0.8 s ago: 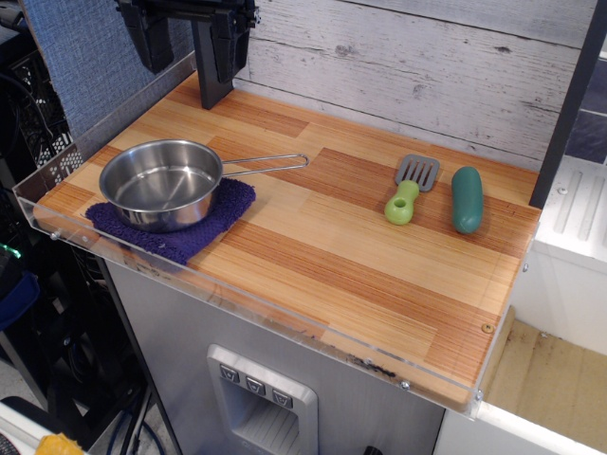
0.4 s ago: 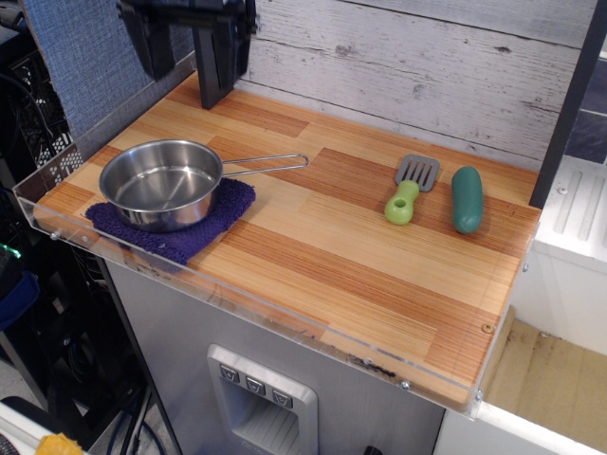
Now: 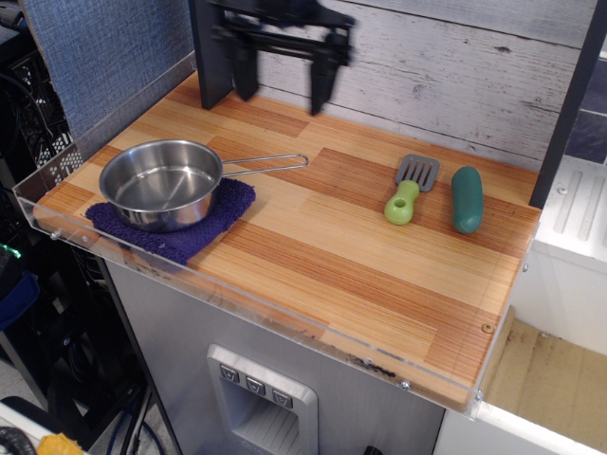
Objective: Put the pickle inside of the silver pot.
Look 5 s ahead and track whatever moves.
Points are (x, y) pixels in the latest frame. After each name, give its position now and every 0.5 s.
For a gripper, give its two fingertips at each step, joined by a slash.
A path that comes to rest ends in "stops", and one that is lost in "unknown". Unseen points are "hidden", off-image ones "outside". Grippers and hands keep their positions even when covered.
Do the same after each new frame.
green toy pickle: (467, 199) (467, 199) (467, 199) (467, 199) (469, 200) (453, 191) (382, 82) (238, 95) (150, 121) (149, 159) (159, 191)
black robot gripper: (246, 100)/(316, 114) (354, 129)/(423, 146) (426, 164)/(496, 182) (427, 202)/(496, 220) (432, 225)/(484, 240) (422, 220)/(460, 233) (357, 114)/(395, 121) (206, 129)/(244, 138) (113, 153)/(149, 164) (111, 185)/(145, 196) (115, 196)/(158, 208)

